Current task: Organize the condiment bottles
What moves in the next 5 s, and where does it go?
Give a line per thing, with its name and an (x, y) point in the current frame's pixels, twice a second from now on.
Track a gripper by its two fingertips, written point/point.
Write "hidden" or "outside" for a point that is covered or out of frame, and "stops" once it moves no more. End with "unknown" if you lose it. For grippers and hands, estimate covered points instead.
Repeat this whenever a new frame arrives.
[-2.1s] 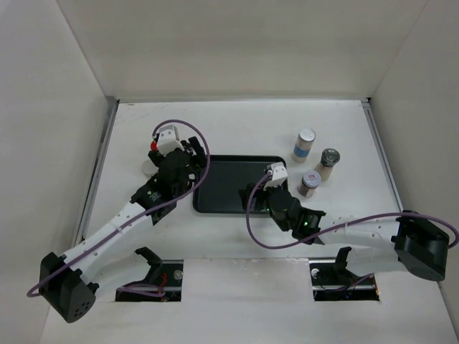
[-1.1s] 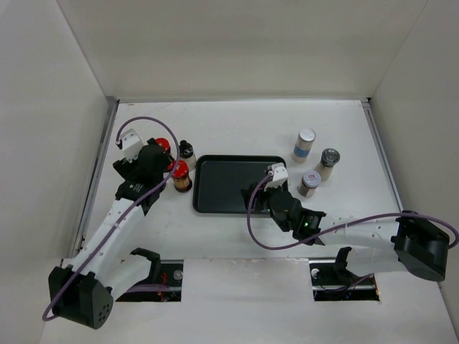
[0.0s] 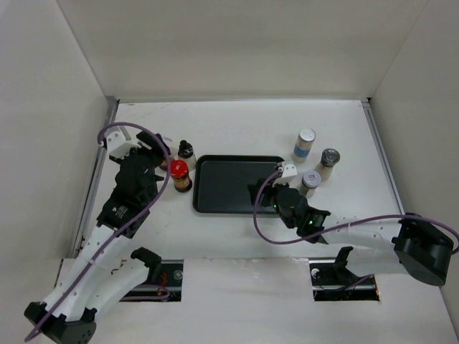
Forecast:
tall blue-label shaker with silver lid: (153, 140) hidden hidden (212, 156) stops
red-lid sauce jar: (162, 153) (162, 153) (162, 153) (162, 153) (162, 153) hidden hidden hidden (182, 134) (227, 154) (237, 157)
left gripper: (129, 147)/(147, 133) (179, 131)/(202, 122) (189, 134)/(216, 128) (192, 138)/(218, 132) (169, 136)/(206, 124) (132, 142)/(166, 118) (131, 147)/(165, 127) (137, 146)/(167, 133) (161, 132)/(187, 121) (210, 147)/(234, 145) (217, 146)/(245, 145)
right gripper: (249, 186)/(261, 180) (254, 183)/(267, 177) (259, 179)/(273, 173) (259, 179)/(273, 173) (258, 179)/(272, 174) (257, 181)/(271, 174) (256, 183)/(269, 176) (256, 182)/(269, 175) (257, 180)/(272, 173) (267, 175)/(283, 169) (273, 173)/(289, 168)

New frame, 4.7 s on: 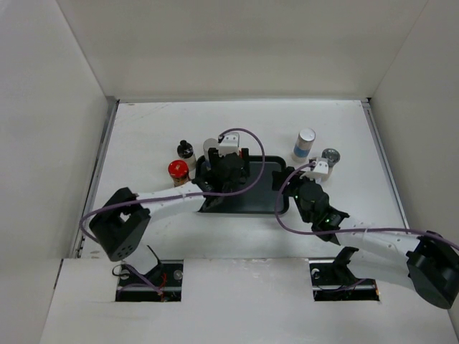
red-lid sauce jar: (181, 176) (181, 176) (181, 176) (181, 176) (181, 176) hidden (192, 162) (226, 170) hidden hidden hidden
left gripper: (219, 150)/(245, 149) (216, 144)/(245, 143) (206, 135)/(242, 132) (163, 146)/(202, 134) (143, 159)/(181, 141) (152, 162)/(184, 145) (164, 159)/(193, 149) (210, 160)/(237, 159) (238, 149)/(267, 152) (243, 140)/(273, 145) (242, 138)/(274, 143)
right gripper: (273, 173)/(289, 168) (272, 173)/(288, 168) (272, 173)/(288, 168) (273, 175)/(289, 169) (269, 178)/(284, 171) (264, 179)/(279, 172) (264, 179)/(279, 172) (279, 173)/(296, 169) (293, 172)/(311, 170) stops

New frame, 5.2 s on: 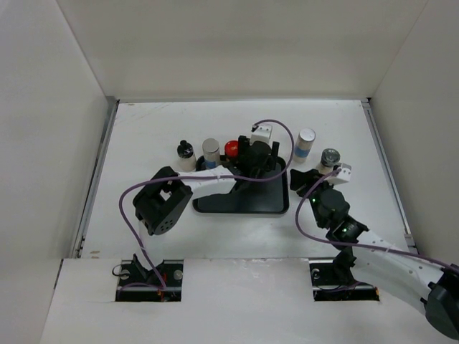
white bottle with black cap: (187, 156) (187, 156) (187, 156) hidden hidden hidden hidden hidden (210, 181) stops
left gripper: (242, 137)/(276, 143) (236, 126)/(277, 130) (187, 131)/(225, 124) (160, 142)/(195, 131) (164, 145)/(190, 138) (171, 153)/(198, 148) (189, 166)/(217, 165) (183, 166)/(218, 163) (183, 159)/(201, 163) (176, 163)/(192, 164) (169, 167)/(186, 165)
right gripper: (291, 171)/(313, 171) (298, 171)/(321, 172) (294, 173)/(314, 172) (287, 176)/(305, 172) (285, 177)/(303, 172) (284, 178)/(301, 173) (282, 178)/(300, 173) (281, 177)/(299, 172) (287, 171)/(305, 166) (288, 149)/(320, 147) (289, 135)/(328, 136)

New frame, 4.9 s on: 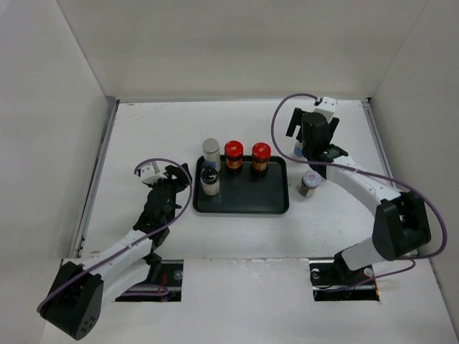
tall blue-label shaker with silver lid: (303, 145) (303, 145) (290, 145) (275, 159) stops
short white-lid spice jar: (309, 183) (309, 183) (309, 183) (309, 183) (309, 183) hidden (309, 183) hidden hidden hidden (236, 189)
right gripper: (288, 134)/(330, 135) (294, 142)/(321, 140) (283, 145)/(306, 145) (269, 156)/(290, 156) (267, 155)/(292, 155) (267, 156)/(299, 155) (285, 173)/(324, 174) (294, 183)/(324, 185) (288, 184)/(309, 184) (247, 186)/(270, 184) (230, 190)/(254, 189)

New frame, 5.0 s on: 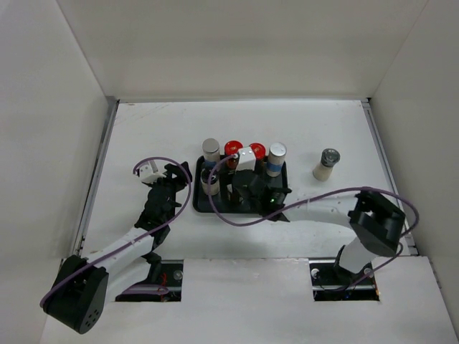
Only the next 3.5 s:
grinder bottle with dark clear cap: (326, 164) hidden (326, 164) (324, 164) (307, 170) (274, 185) (264, 189) (263, 189)
left gripper: (169, 166)/(186, 163) (169, 166)/(186, 163) (169, 166)/(186, 163) (169, 166)/(187, 163) (169, 166)/(187, 164) (167, 164)/(183, 164) (155, 167)/(177, 159) (138, 175)/(167, 153)
right gripper: (229, 191)/(252, 189) (309, 155)/(349, 169) (311, 151)/(348, 163) (308, 157)/(342, 163) (296, 169)/(320, 169) (267, 182)/(289, 181) (272, 180)/(294, 175) (294, 174)/(315, 161)

